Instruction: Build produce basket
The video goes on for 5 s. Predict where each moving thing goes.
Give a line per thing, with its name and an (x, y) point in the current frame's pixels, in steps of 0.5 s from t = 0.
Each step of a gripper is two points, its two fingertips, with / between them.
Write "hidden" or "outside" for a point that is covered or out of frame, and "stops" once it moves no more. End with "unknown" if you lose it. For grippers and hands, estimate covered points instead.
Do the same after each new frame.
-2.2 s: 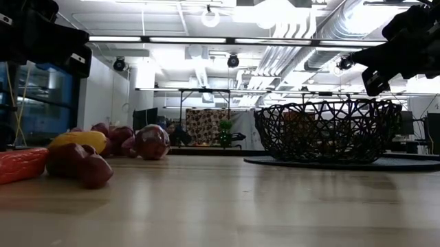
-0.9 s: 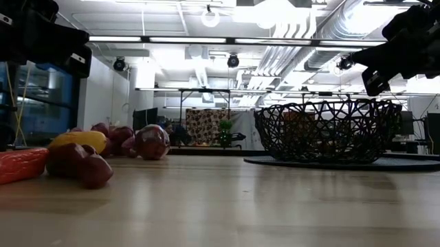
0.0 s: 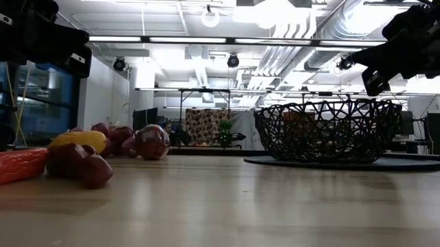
robot's left gripper: (86, 37)/(86, 37) (86, 37)/(86, 37) (86, 37)/(86, 37) (86, 37)/(86, 37) (86, 37)/(86, 37) (86, 37)/(86, 37) (86, 37)/(86, 37) (86, 37)/(86, 37) (89, 27)/(89, 27) (129, 25)/(127, 20) (135, 57)/(134, 51)

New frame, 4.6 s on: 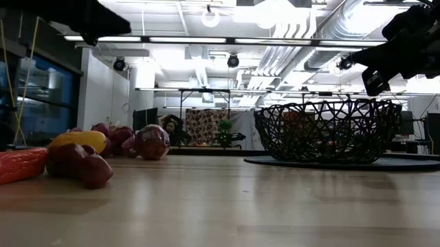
robot's left gripper: (133, 35)/(132, 30) (136, 55)/(134, 49) (140, 44)/(137, 32) (134, 32)/(126, 16) stops
robot's right gripper: (353, 58)/(353, 58) (353, 58)/(353, 58) (353, 58)/(353, 58) (347, 20)/(347, 20) (340, 8)/(331, 27) outside/(321, 16) outside/(369, 35) outside outside outside outside

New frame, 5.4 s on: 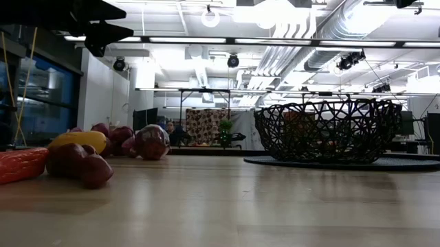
green lime: hidden hidden hidden hidden (439, 126) (438, 122) (421, 101) (367, 58) (313, 15) (302, 17) (307, 70)
robot's left gripper: (134, 34)/(127, 18) (134, 34)/(127, 17) (134, 34)/(127, 17) (134, 34)/(127, 17) (134, 34)/(127, 17) (134, 34)/(127, 17) (134, 34)/(127, 17) (134, 35)/(128, 18) (134, 25)/(125, 8) (135, 21)/(126, 5) (136, 25)/(130, 10)
robot's right gripper: outside outside outside outside outside outside (396, 60)/(362, 95) (303, 7)/(297, 25) outside/(304, 12) outside/(302, 15) (301, 67)/(316, 69)

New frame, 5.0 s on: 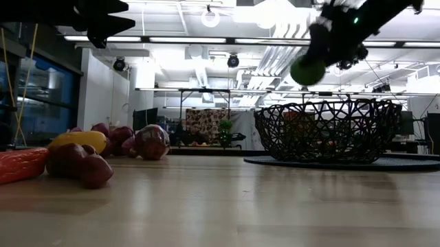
green lime: (307, 70) (313, 126) (317, 141) (316, 143) (313, 142) (306, 140) (300, 138) stops
robot's right gripper: (301, 67)/(316, 69) (305, 121)/(323, 121) (302, 139)/(322, 138) (301, 139)/(320, 137) (301, 140)/(324, 137) (289, 113)/(307, 111) (289, 59)/(295, 71) (291, 50)/(296, 65) (294, 33)/(292, 58) (383, 39)/(373, 82) outside

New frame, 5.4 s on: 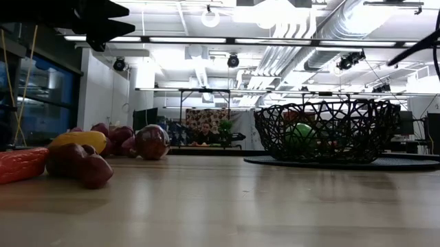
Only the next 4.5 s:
robot's left gripper: (136, 30)/(130, 15) (136, 30)/(130, 15) (136, 30)/(130, 15) (136, 30)/(130, 15) (136, 30)/(130, 15) (136, 30)/(130, 15) (136, 26)/(130, 11) (139, 2)/outside outside outside
robot's right gripper: outside outside outside outside outside outside (366, 5)/(366, 5) outside outside outside

